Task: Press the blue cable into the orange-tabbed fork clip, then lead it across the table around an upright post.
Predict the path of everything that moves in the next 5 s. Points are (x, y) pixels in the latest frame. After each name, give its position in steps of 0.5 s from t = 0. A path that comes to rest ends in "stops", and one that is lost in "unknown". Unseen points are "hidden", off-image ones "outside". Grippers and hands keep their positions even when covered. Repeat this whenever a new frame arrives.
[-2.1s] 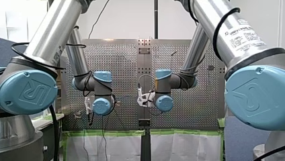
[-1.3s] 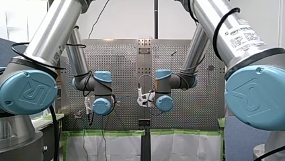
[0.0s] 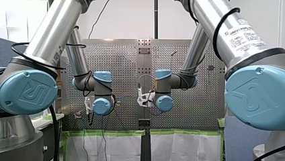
blue cable: (103, 130) (103, 130) (103, 130) (102, 131) (99, 131) (91, 129) (92, 126) (91, 121) (92, 123) (92, 126) (91, 128)
robot's left gripper: (112, 98) (112, 98) (112, 98) (112, 98) (107, 105) (102, 108) (102, 103) (100, 95) (100, 95) (101, 102) (102, 103)
robot's right gripper: (153, 95) (153, 95) (153, 95) (154, 105) (154, 105) (154, 105) (154, 98) (151, 86) (148, 92) (148, 100) (149, 110)

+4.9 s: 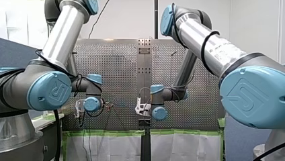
robot's left gripper: (101, 103) (103, 107) (102, 115) (102, 112) (99, 111) (98, 112) (98, 112) (98, 113) (100, 113) (100, 110) (99, 108)
robot's right gripper: (148, 107) (152, 113) (153, 112) (152, 111) (152, 112) (152, 112) (152, 111) (152, 111) (155, 111) (157, 111) (160, 109)

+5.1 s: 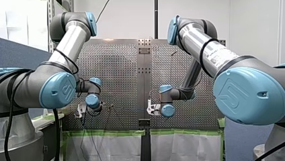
blue cable: (92, 123) (92, 123) (92, 124) (95, 125) (98, 125) (100, 126) stops
robot's left gripper: (99, 108) (97, 108) (98, 112) (100, 115) (101, 112) (102, 116) (103, 111) (107, 106) (107, 107) (108, 110) (107, 109)

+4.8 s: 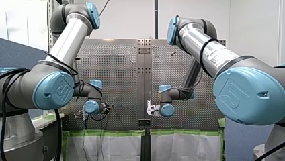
robot's left gripper: (107, 109) (106, 110) (106, 111) (108, 111) (111, 109) (113, 107) (114, 104) (118, 106) stops

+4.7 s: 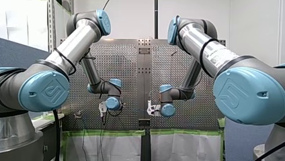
blue cable: (102, 125) (102, 125) (102, 125) (103, 124) (105, 123) (106, 119) (108, 113) (110, 108) (112, 103) (113, 101) (113, 99)
robot's left gripper: (120, 106) (119, 106) (119, 106) (119, 105) (120, 105) (123, 95) (123, 84) (124, 69) (125, 54) (126, 50) (127, 44)
robot's right gripper: (160, 110) (160, 110) (160, 109) (160, 110) (160, 110) (160, 100) (159, 87) (158, 73) (159, 57) (160, 46) (164, 44)

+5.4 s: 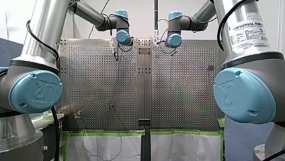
blue cable: (113, 98) (113, 97) (114, 97) (116, 96) (118, 94) (121, 92) (123, 92) (124, 93) stops
robot's left gripper: (130, 41) (136, 39) (142, 41) (146, 39) (148, 40) (155, 43) (158, 47) (159, 52) (159, 55) (160, 59) (161, 59)
robot's right gripper: (167, 42) (171, 39) (179, 39) (184, 40) (189, 40) (194, 40) (198, 44) (197, 50) (196, 56) (195, 61) (194, 68)

